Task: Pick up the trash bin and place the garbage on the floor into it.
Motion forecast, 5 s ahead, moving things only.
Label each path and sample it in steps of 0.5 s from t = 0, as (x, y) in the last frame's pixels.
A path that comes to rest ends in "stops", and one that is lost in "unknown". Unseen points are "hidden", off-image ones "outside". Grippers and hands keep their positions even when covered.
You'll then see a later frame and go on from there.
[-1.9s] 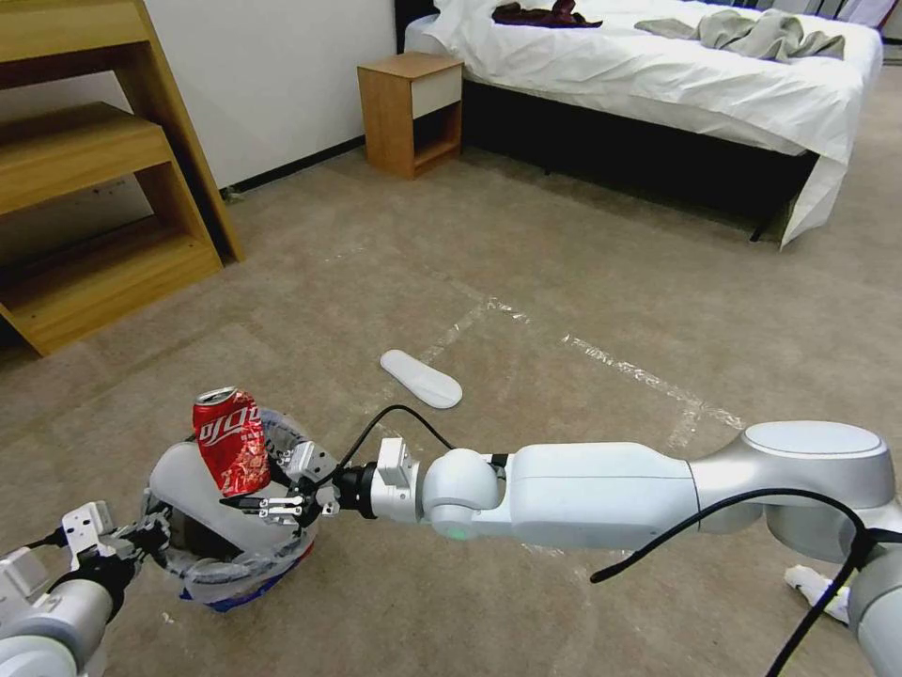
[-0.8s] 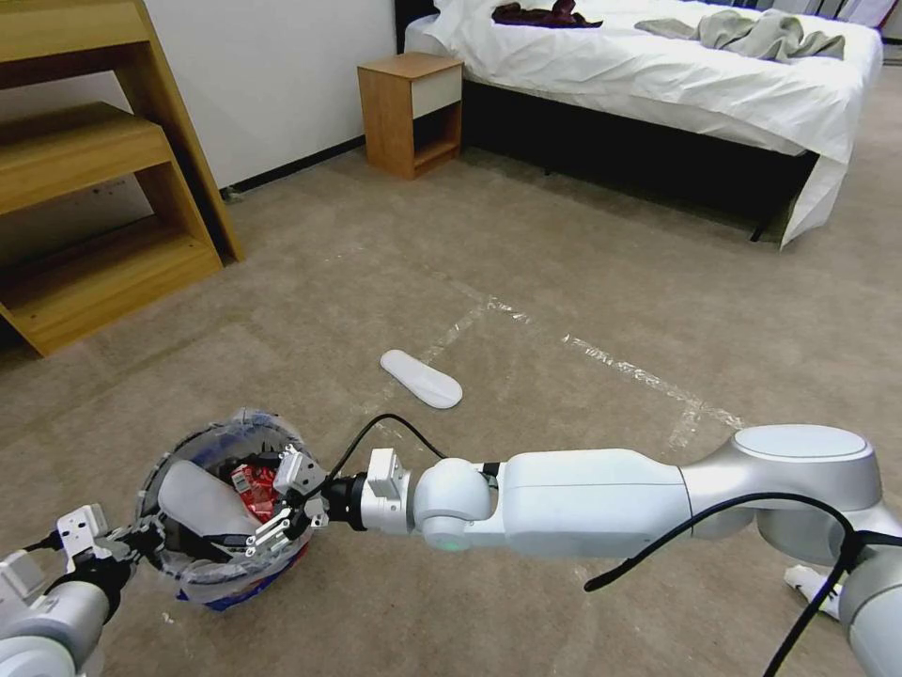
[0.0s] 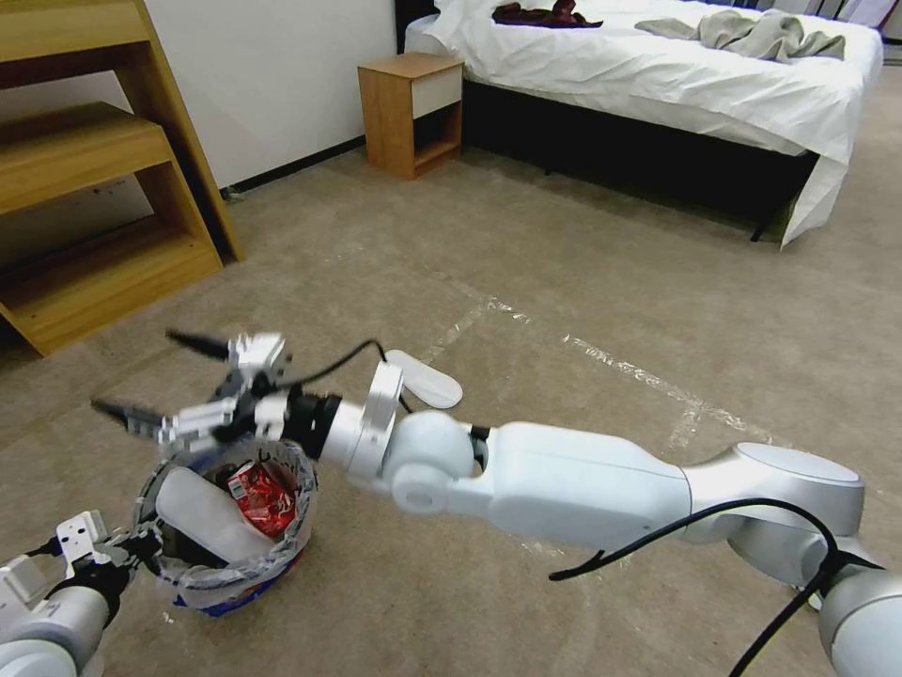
blue trash bin with plastic liner: (225, 518) (210, 511) (201, 509) (193, 507) (188, 507) (190, 508) (193, 509) stops
crushed red cola can: (262, 498) (248, 491) (240, 488) (232, 485) (228, 484) (230, 485) (233, 488) stops
white slipper: (421, 379) (421, 379) (421, 379) (421, 379) (421, 382) (421, 388) (420, 408) (420, 432) (417, 464) (419, 481) (419, 481)
white slipper: (214, 516) (199, 509) (191, 509) (182, 508) (178, 508) (180, 509) (183, 511) stops
robot's left gripper: (150, 521) (134, 515) (106, 510) (103, 514) (105, 516) (107, 517) (109, 520) (108, 521) (106, 521) (107, 523) (114, 524)
robot's right gripper: (160, 382) (385, 160) (695, 201) (698, 384) (671, 405) (667, 399) (656, 401) (647, 403) (647, 402) stops

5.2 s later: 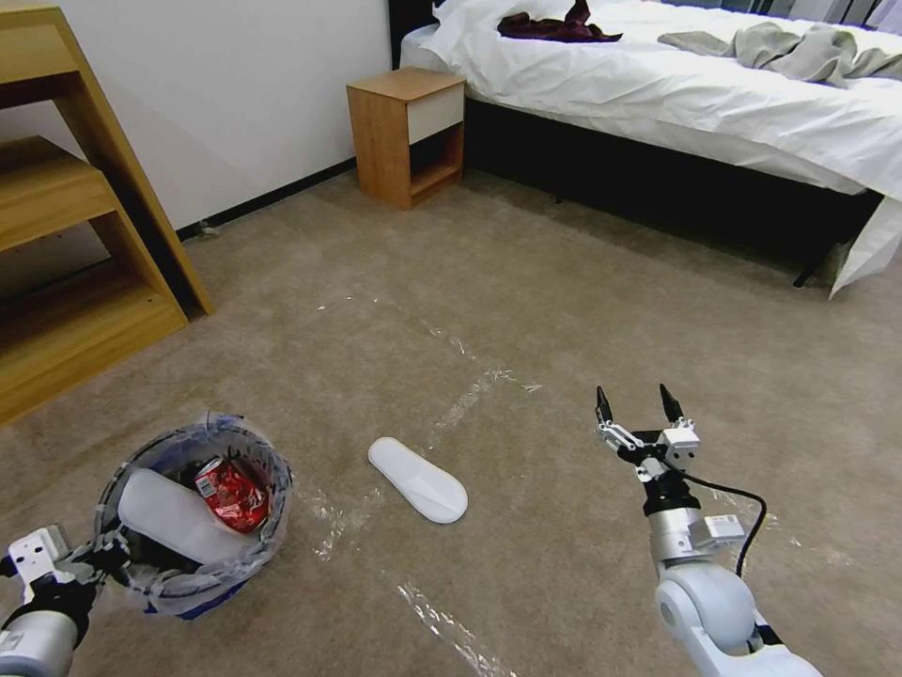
blue trash bin with plastic liner: (194, 516) (193, 519) (191, 524) (190, 528) (184, 530) (176, 530) (174, 531) (176, 532) (178, 534) stops
crushed red cola can: (233, 495) (233, 498) (230, 502) (228, 506) (223, 507) (216, 505) (214, 507) (215, 508) (216, 510) stops
white slipper: (185, 518) (185, 520) (183, 526) (182, 531) (177, 534) (168, 534) (166, 535) (167, 536) (169, 538) (172, 542) (175, 543)
robot's left gripper: (113, 526) (113, 529) (119, 528) (115, 542) (107, 547) (94, 550) (95, 552) (97, 551) (97, 555) (104, 557) (105, 558)
robot's right gripper: (635, 400) (628, 398) (596, 400) (494, 474) (463, 511) (434, 507) (432, 500) (430, 506) (439, 507) stops

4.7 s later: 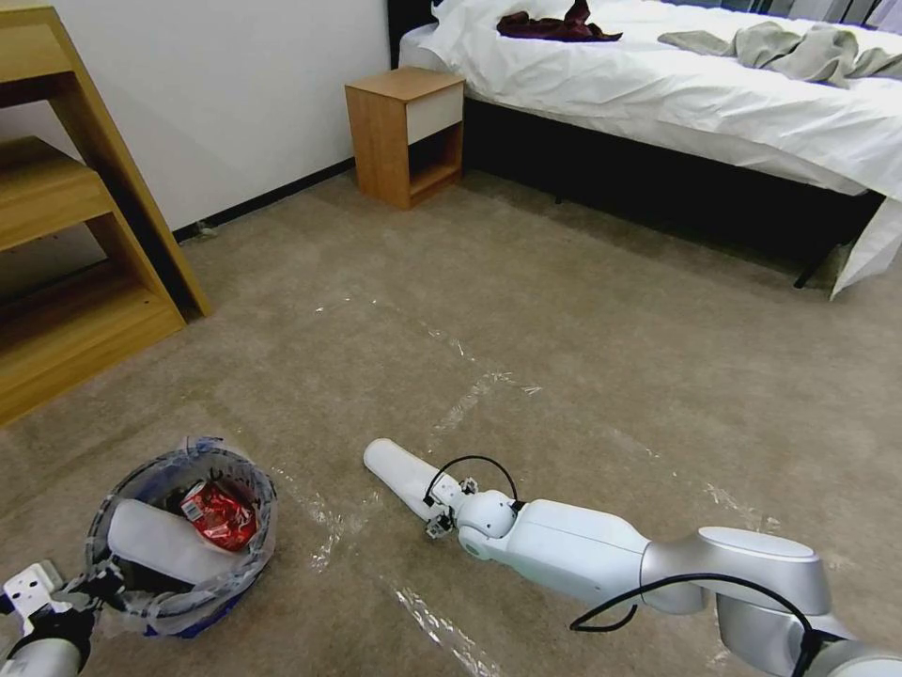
white slipper: (414, 482) (415, 480) (416, 477) (417, 474) (420, 477) (426, 476) (438, 472) (445, 470) stops
robot's left gripper: (104, 558) (104, 558) (110, 557) (114, 556) (115, 558) (120, 553) (118, 551) (123, 549) (122, 553) (119, 558) (117, 565)
robot's right gripper: (446, 506) (439, 503) (441, 505) (443, 507) (442, 508) (447, 486) (452, 466) (453, 443) (454, 463) (450, 472) (456, 476)

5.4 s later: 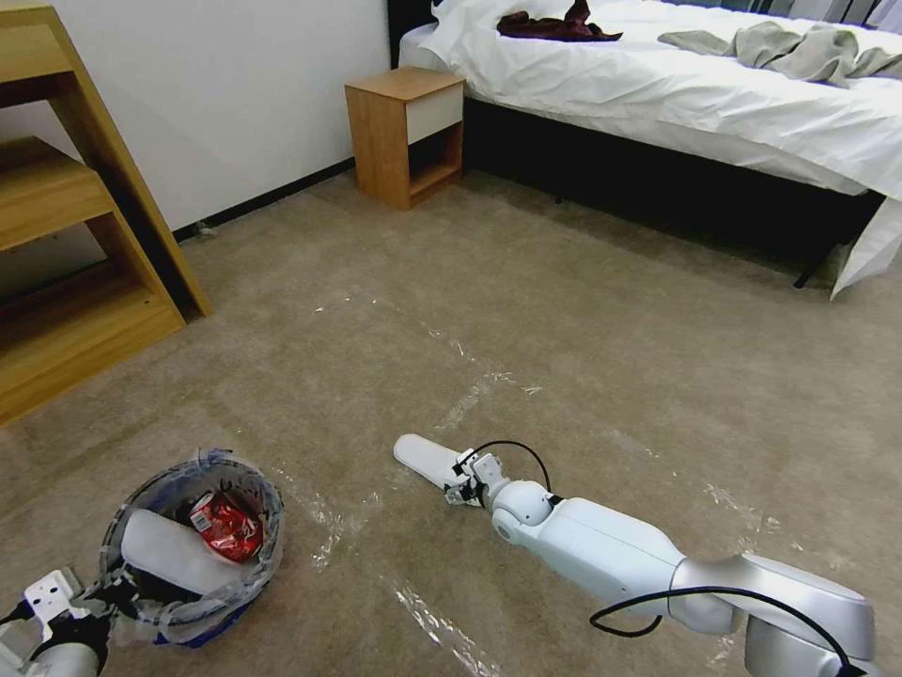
white slipper: (445, 470) (445, 470) (445, 470) (446, 469) (447, 467) (448, 466) (449, 466) (446, 468) (441, 458) (410, 417) (336, 361)
robot's right gripper: (465, 475) (463, 472) (458, 471) (465, 479) (468, 480) (465, 481) (467, 482) (466, 483) (460, 479) (463, 439) (444, 389)

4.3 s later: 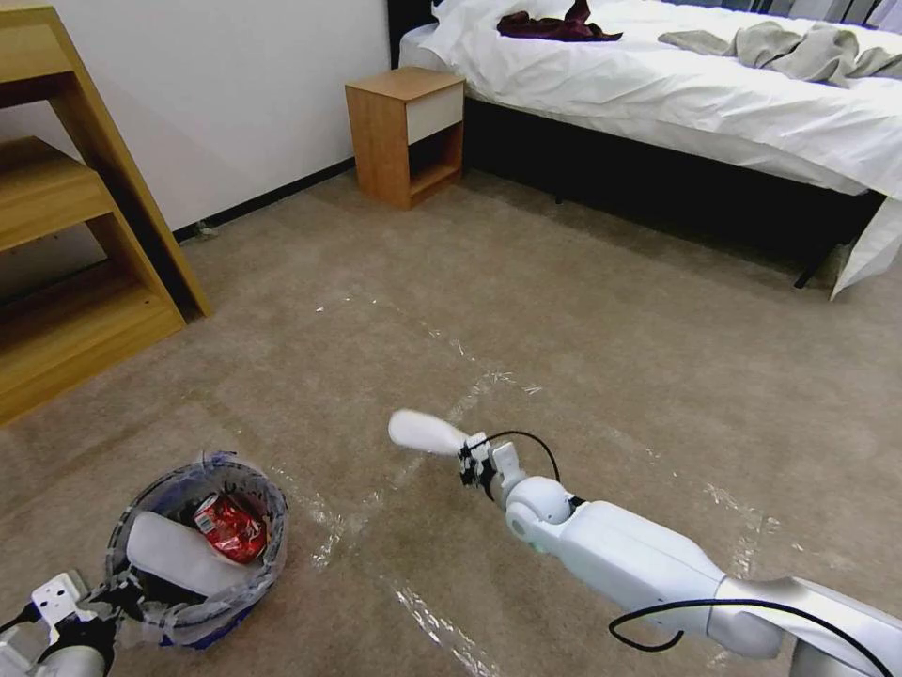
blue trash bin with plastic liner: (197, 550) (196, 540) (195, 530) (193, 520) stops
crushed red cola can: (231, 528) (231, 518) (230, 509) (230, 499) (229, 497) (228, 494) (227, 491) stops
white slipper: (440, 440) (366, 384) (292, 327) (218, 271) (182, 323) (146, 376) (121, 423) (134, 448) (133, 471) (141, 477) (154, 488)
white slipper: (189, 556) (187, 545) (185, 535) (183, 525) stops
robot's left gripper: (122, 570) (116, 559) (109, 545) (115, 536) stops
robot's right gripper: (463, 462) (454, 408) (384, 329) (286, 329) (211, 396) (191, 443) (194, 467) (200, 485) (196, 503) (204, 509) (202, 509)

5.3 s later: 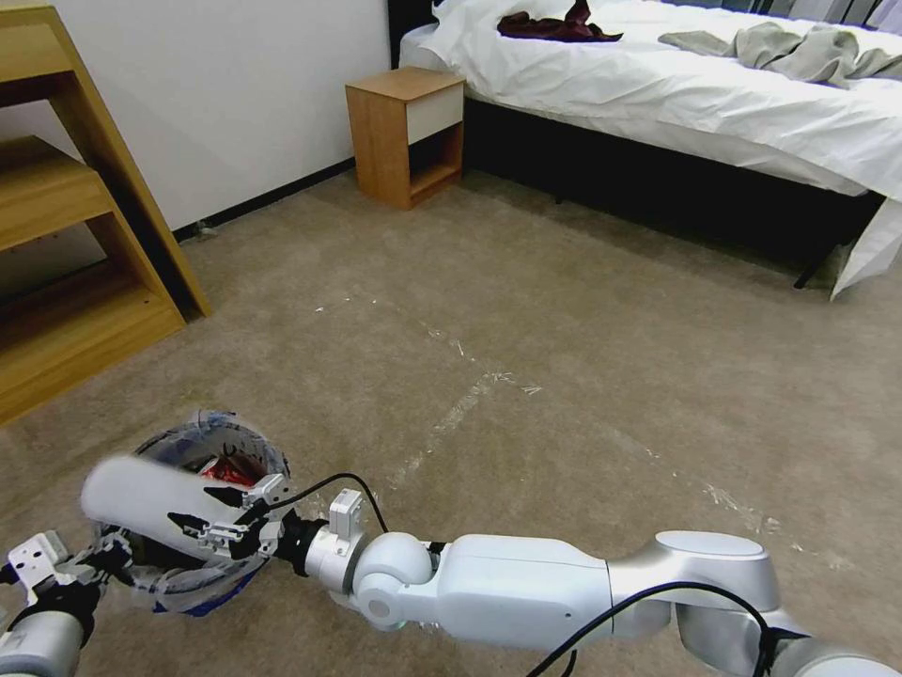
blue trash bin with plastic liner: (192, 513) (193, 516) (192, 518) (186, 516) (178, 512) (174, 510) (173, 509) (175, 509) (176, 508) (171, 505) (163, 505)
crushed red cola can: (227, 488) (227, 490) (228, 492) (227, 491) (220, 487) (216, 485) (215, 484) (217, 483) (218, 482) (214, 478) (207, 479)
robot's left gripper: (114, 531) (114, 534) (116, 535) (112, 533) (99, 530) (95, 530) (87, 521) (91, 521) (93, 526) (88, 523) (76, 525)
robot's right gripper: (202, 508) (212, 506) (199, 464) (193, 307) (453, 119) (676, 137) (797, 234) (732, 371) (690, 388) (684, 374) (664, 376)

